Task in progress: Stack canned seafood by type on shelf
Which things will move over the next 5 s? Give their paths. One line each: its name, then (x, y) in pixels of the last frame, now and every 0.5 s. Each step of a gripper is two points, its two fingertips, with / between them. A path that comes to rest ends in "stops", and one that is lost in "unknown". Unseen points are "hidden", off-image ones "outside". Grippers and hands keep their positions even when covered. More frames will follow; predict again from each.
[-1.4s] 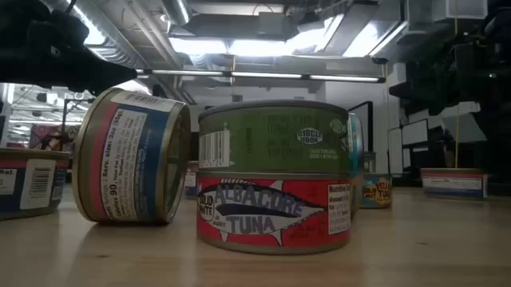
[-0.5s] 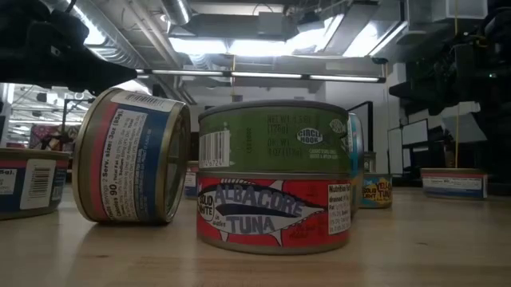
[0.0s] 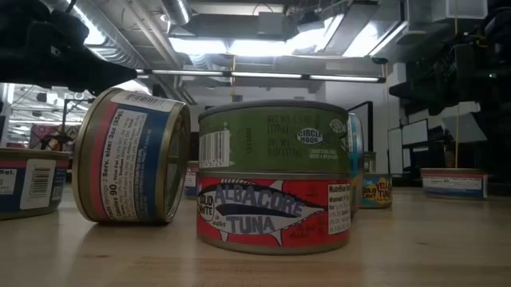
robot's left gripper: (138, 75)/(138, 75) (138, 75)/(138, 75) (138, 75)/(138, 75) (139, 76)/(139, 75) (141, 84)/(136, 64) (142, 88)/(136, 60) (142, 89)/(136, 62) (147, 62)/(137, 34) (169, 33)/(159, 6) (209, 21)/(198, 1) (217, 74)/(197, 67)
robot's right gripper: (392, 88)/(392, 89) (392, 87)/(392, 88) (392, 86)/(392, 87) (392, 86)/(392, 87) (392, 86)/(392, 87) (392, 86)/(392, 87) (392, 86)/(392, 87) (392, 86)/(392, 87) (392, 86)/(392, 87) (392, 86)/(392, 87) (398, 54)/(394, 62)

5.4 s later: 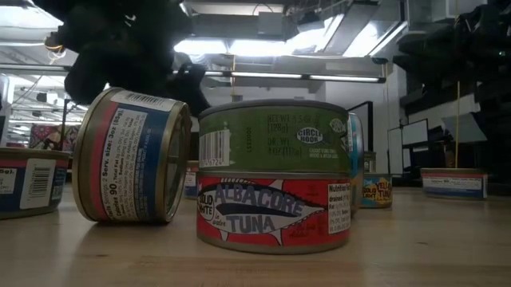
pink and blue labeled can: (170, 180) (170, 180) (170, 180) (170, 180) (170, 180) (170, 179) (176, 175) (191, 164) (211, 152) (221, 145) (224, 143)
robot's left gripper: (213, 126)/(188, 131) (196, 162)/(177, 170) (196, 167)/(185, 172) (193, 168)/(190, 169) (193, 168)/(190, 169) (192, 168)/(191, 168) (197, 164)/(197, 164) (214, 149)/(214, 149) (226, 141)/(226, 141) (234, 135)/(234, 135) (236, 135)/(236, 135)
robot's right gripper: (402, 38)/(395, 51) (403, 24)/(395, 37) (371, 27)/(364, 37) (328, 37)/(321, 47) (290, 42)/(275, 52) (280, 100)/(258, 87) (280, 113)/(258, 98) (282, 116)/(258, 98) (282, 148)/(257, 127) (277, 143)/(253, 121) (274, 142)/(254, 118)

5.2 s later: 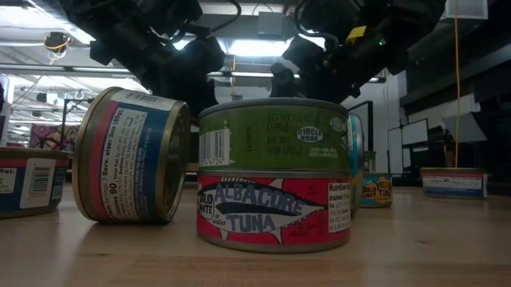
pink and blue labeled can: (224, 143) (224, 143) (224, 143) (224, 142) (221, 136) (216, 126) (208, 116) (195, 137) (188, 143) (187, 144) (186, 147)
robot's left gripper: (237, 134)/(237, 134) (238, 133)/(238, 133) (238, 132)/(238, 132) (238, 132)/(238, 132) (241, 114)/(242, 109) (215, 53)/(213, 42) (203, 45)/(200, 34) (202, 49)/(199, 38) stops
robot's right gripper: (273, 141)/(254, 118) (265, 143)/(248, 120) (252, 153)/(240, 129) (253, 152)/(245, 139) (253, 151)/(245, 138) (224, 110)/(220, 99) (220, 103)/(216, 90) (215, 130)/(210, 116) (212, 141)/(207, 126) (211, 144)/(204, 122) (212, 143)/(211, 123)

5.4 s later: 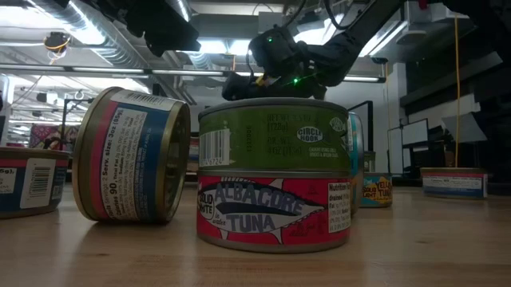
robot's left gripper: (202, 49)/(199, 38) (195, 24)/(187, 7) (144, 24)/outside (118, 15)/outside (135, 41)/outside outside outside (88, 14)/outside (118, 94)/(197, 74) (114, 135)/(192, 116) (109, 150)/(183, 129)
robot's right gripper: (217, 142)/(220, 125) (228, 142)/(234, 125) (229, 149)/(234, 132) (225, 146)/(228, 125) (225, 145)/(228, 125) (225, 146)/(227, 125) (226, 148)/(228, 127) (226, 148)/(228, 127) (226, 148)/(228, 128) (227, 150)/(229, 130) (229, 152)/(230, 131)

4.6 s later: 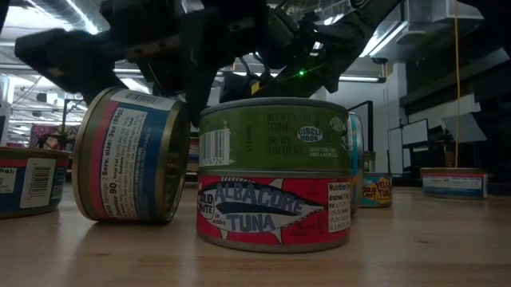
pink and blue labeled can: (132, 155) (121, 155) (110, 148) (140, 107) (174, 82) (193, 86) (200, 89) (198, 98) (197, 108) (196, 116) (194, 120)
robot's left gripper: (109, 145)/(188, 126) (112, 150)/(184, 129) (126, 139)/(169, 123) (148, 99)/(176, 83) (179, 75)/(196, 62) (199, 80)/(210, 77) (206, 83)/(210, 89) (209, 102)/(208, 112) (203, 106)/(201, 117) (201, 106)/(199, 118) (200, 111)/(197, 122)
robot's right gripper: (228, 151)/(229, 130) (229, 152)/(230, 131) (235, 151)/(236, 130) (238, 150)/(239, 128) (256, 143)/(256, 122) (285, 103)/(286, 90) (300, 96)/(300, 88) (299, 96)/(298, 91) stops

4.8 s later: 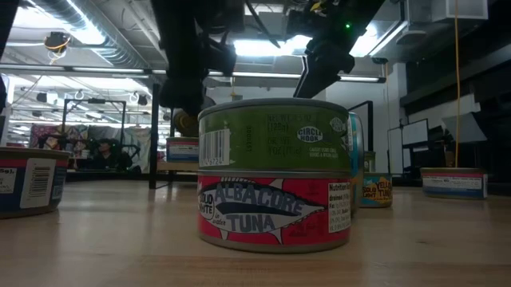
pink and blue labeled can: (196, 118) (192, 122) (191, 124) stops
robot's left gripper: (201, 110)/(199, 121) (199, 114)/(197, 126) (198, 120)/(194, 134) (198, 118)/(193, 134) (200, 113)/(192, 130) (222, 78)/(217, 92) (213, 63)/(206, 47) (193, 68)/(177, 56) (192, 69)/(176, 58) (200, 66)/(189, 52) (200, 66)/(188, 52)
robot's right gripper: (298, 96)/(297, 92) (298, 96)/(297, 91) (298, 96)/(297, 91) (298, 96)/(297, 91) (298, 96)/(297, 92) (319, 107)/(314, 101) (329, 101)/(313, 103) (357, 48)/(317, 71) (380, 45)/(319, 47) (385, 93)/(314, 90) (375, 92)/(306, 81)

